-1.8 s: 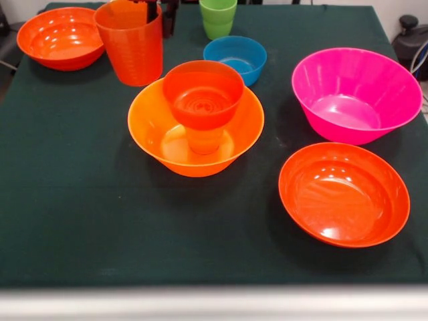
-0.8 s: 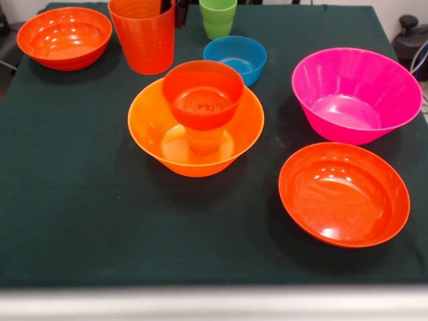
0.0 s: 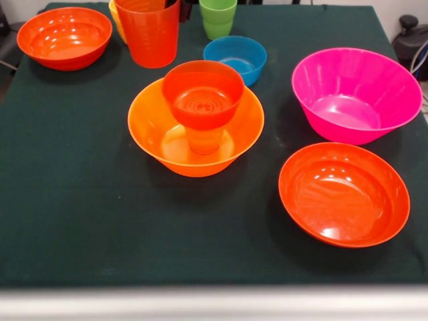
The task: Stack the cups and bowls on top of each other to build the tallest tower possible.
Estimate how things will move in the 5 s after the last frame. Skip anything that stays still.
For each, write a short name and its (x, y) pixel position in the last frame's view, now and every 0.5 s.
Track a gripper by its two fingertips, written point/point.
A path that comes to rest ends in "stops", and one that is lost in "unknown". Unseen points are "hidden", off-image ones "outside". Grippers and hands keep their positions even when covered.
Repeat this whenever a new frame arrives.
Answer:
translucent orange cup: (148, 22) (146, 17) (154, 16) (179, 14) (173, 13) (169, 14) (171, 26) (184, 29) (198, 29) (199, 28) (192, 27)
gripper: (181, 23)/(181, 23) (179, 20)/(179, 20) (186, 18)/(186, 18) (212, 14)/(212, 14) (212, 10)/(212, 10) (201, 15)/(201, 15) (203, 28)/(203, 28) (217, 29)/(217, 29) (233, 28)/(233, 28) (232, 26)/(232, 26) (224, 26)/(224, 26)

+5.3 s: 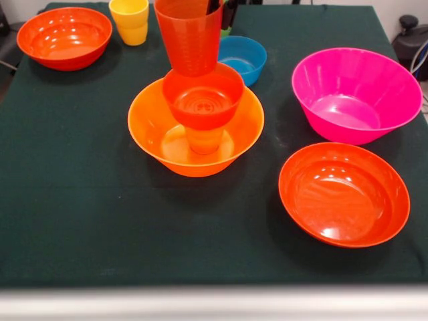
translucent orange cup: (190, 29) (190, 41) (191, 45) (195, 46) (199, 47) (200, 48) (199, 49) (199, 53) (199, 60) stops
gripper: (223, 31)/(223, 31) (222, 42)/(222, 42) (223, 45)/(223, 45) (227, 44)/(227, 44) (232, 46)/(232, 46) (231, 47)/(231, 47) (231, 48)/(231, 48) (230, 55)/(230, 55) (229, 61)/(229, 61) stops

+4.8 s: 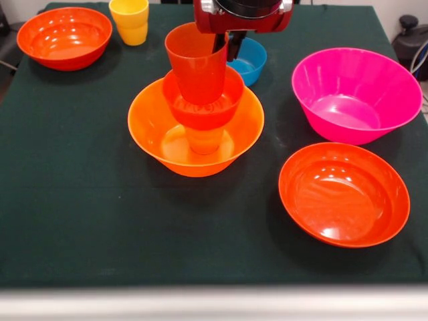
translucent orange cup: (197, 62) (197, 64) (196, 69) (195, 67) (192, 65) (196, 63) (205, 62) (207, 61) (206, 62) (204, 68) (203, 73)
gripper: (228, 62)/(228, 62) (228, 63)/(228, 63) (227, 68)/(227, 68) (227, 67)/(227, 67) (223, 65)/(223, 65) (226, 62)/(226, 62) (237, 61)/(237, 61) (237, 61)/(237, 61) (236, 61)/(236, 61) (235, 69)/(235, 69) (233, 73)/(233, 73)

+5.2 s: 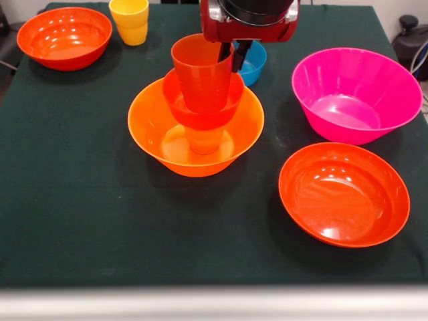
translucent orange cup: (203, 72) (203, 72) (203, 72) (202, 72) (201, 71) (200, 70) (207, 88) stops
gripper: (233, 72)/(233, 72) (233, 72)/(233, 72) (233, 72)/(233, 72) (232, 72)/(232, 72) (230, 71)/(230, 71) (230, 70)/(230, 70) (244, 69)/(215, 70) (244, 69)/(215, 70) (244, 65)/(215, 66) (246, 48)/(214, 48) (251, 31)/(217, 31)

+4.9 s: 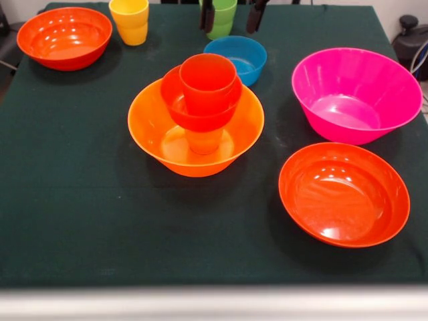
gripper: (250, 33)/(217, 32) (253, 27)/(220, 27) (240, 28)/(207, 27) (214, 28)/(181, 26) (189, 27)/(156, 25) (161, 27)/(129, 24) (128, 31)/(96, 26) (110, 40)/(77, 35) (105, 57)/(71, 52) (111, 94)/(79, 89) (120, 106)/(90, 103)

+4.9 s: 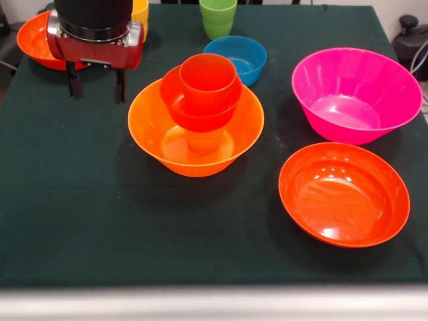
gripper: (118, 104)/(87, 101) (125, 110)/(95, 107) (120, 109)/(90, 106) (118, 106)/(89, 103) (111, 80)/(83, 76) (81, 56)/(54, 52) (80, 41)/(56, 37) (94, 41)/(70, 37) (96, 46)/(72, 43) (94, 51)/(70, 48) (102, 58)/(79, 55)

